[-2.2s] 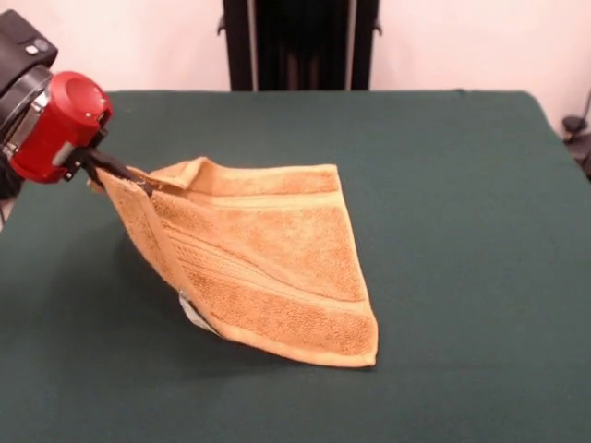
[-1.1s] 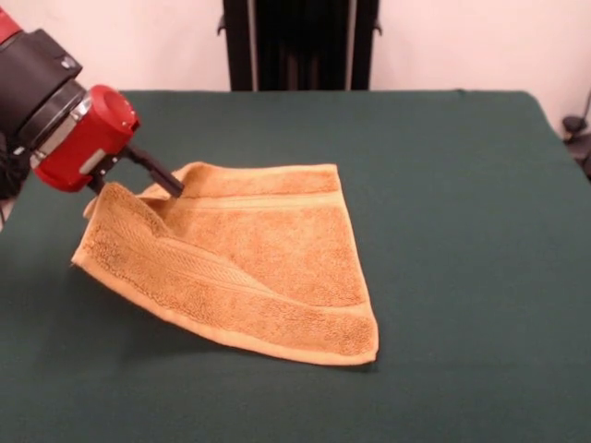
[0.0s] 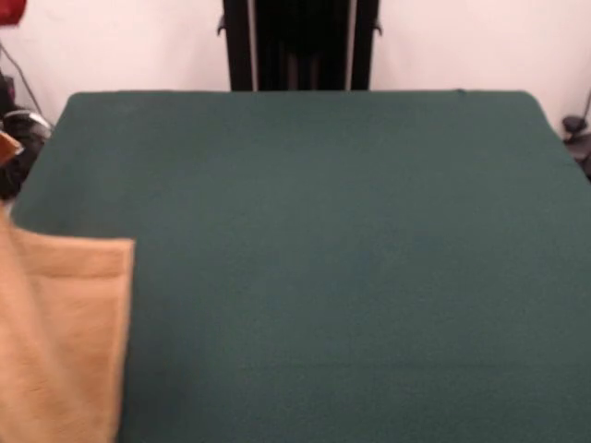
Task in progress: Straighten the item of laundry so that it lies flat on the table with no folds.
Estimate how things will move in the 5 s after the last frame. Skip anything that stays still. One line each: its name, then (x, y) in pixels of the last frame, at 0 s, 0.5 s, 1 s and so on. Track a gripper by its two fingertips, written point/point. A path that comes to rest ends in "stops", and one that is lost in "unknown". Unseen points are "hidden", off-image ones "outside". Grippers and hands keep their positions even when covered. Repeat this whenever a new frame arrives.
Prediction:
orange towel: (30, 323) (23, 323) (90, 356) stops
gripper: (4, 130)/outside outside (74, 67)/(6, 59) (147, 103)/(84, 101) (122, 125)/(61, 122) (142, 170)/(90, 167) (240, 211)/(204, 209) (293, 231)/(263, 228) (224, 243)/(197, 239) (183, 249)/(168, 245) (171, 246)/(148, 232)

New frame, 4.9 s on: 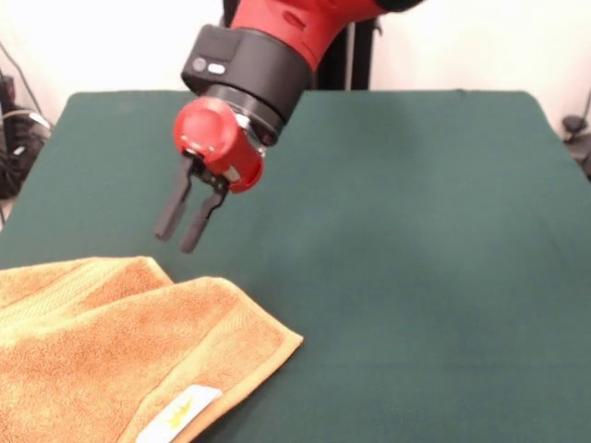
gripper: (185, 252)/(168, 242) (115, 228)/(82, 209) (58, 222)/(17, 200) (81, 231)/(39, 209) (97, 244)/(54, 222) (136, 264)/(96, 245) (184, 274)/(145, 256) (205, 281)/(169, 264) (211, 284)/(176, 266) (214, 285)/(179, 267) (227, 285)/(193, 269)

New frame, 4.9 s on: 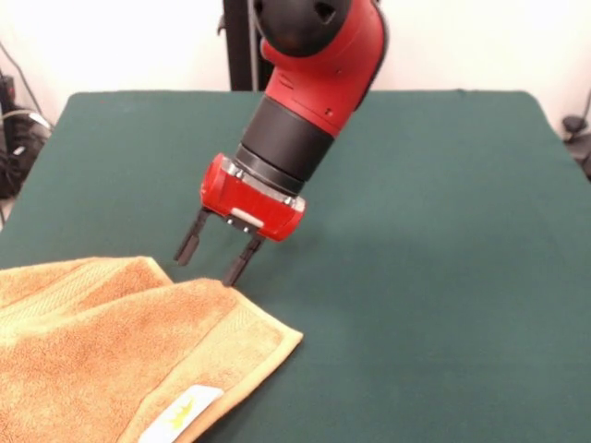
gripper: (224, 284)/(190, 268) (256, 288)/(224, 275) (258, 286)/(227, 274) (261, 283)/(235, 272) (247, 279)/(227, 269) (212, 289)/(200, 284) (182, 295)/(169, 285) (135, 280)/(135, 280) (99, 273)/(99, 273) (101, 284)/(70, 269) (125, 280)/(89, 259)

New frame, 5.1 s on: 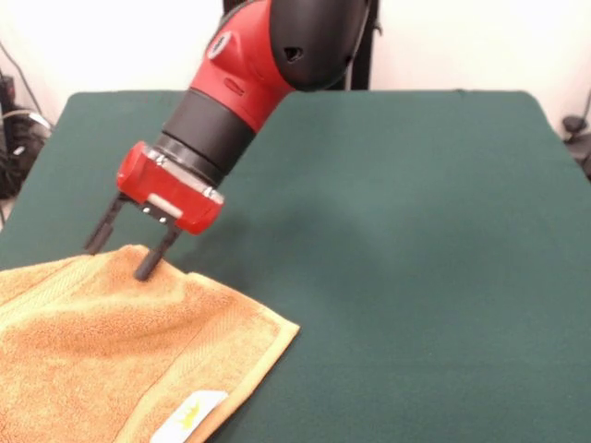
orange towel: (96, 357) (96, 357) (96, 357) (96, 357) (96, 357) (95, 357) (96, 354) (111, 347) (134, 338) (160, 325) (187, 305)
gripper: (136, 278)/(100, 258) (207, 279)/(175, 260) (236, 280)/(203, 262) (220, 289)/(188, 271) (205, 307)/(173, 291) (174, 311)/(174, 311) (150, 304)/(150, 304) (188, 292)/(188, 292) (213, 284)/(213, 284) (243, 272)/(243, 272) (265, 243)/(265, 243)

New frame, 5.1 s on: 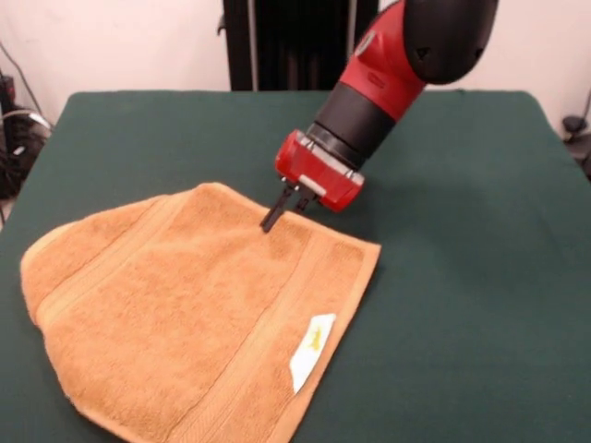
orange towel: (192, 301) (224, 280) (251, 260) (275, 245) (280, 243) stops
gripper: (271, 237)/(271, 237) (294, 214)/(294, 214) (323, 195)/(323, 195) (350, 188)/(350, 188) (368, 187)/(344, 169) (406, 175)/(381, 158) (452, 165)/(427, 149) (427, 108)/(400, 90) (311, 57)/(279, 34) (226, 110)/(192, 90) (239, 165)/(206, 151)

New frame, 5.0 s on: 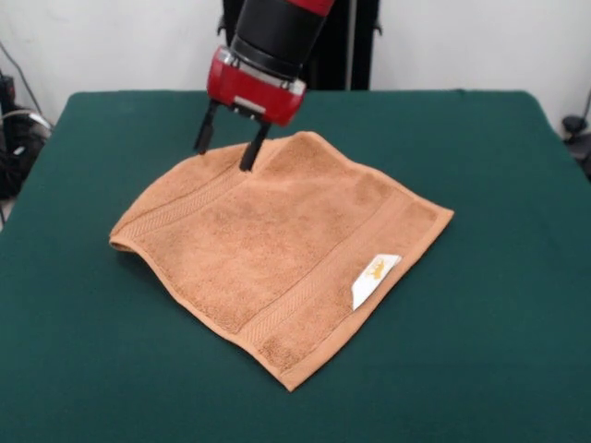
orange towel: (280, 243) (280, 243) (280, 243) (280, 243) (280, 243) (280, 243) (280, 243) (281, 245) (286, 250) (292, 254) (293, 255)
gripper: (242, 170)/(209, 157) (239, 185)/(206, 175) (291, 212)/(255, 205) (285, 226)/(245, 221) (184, 232)/(148, 226) (183, 244)/(149, 238) (185, 242)/(150, 238) (187, 249)/(151, 247) (198, 265)/(161, 265) (207, 276)/(171, 276) (209, 281)/(173, 278)

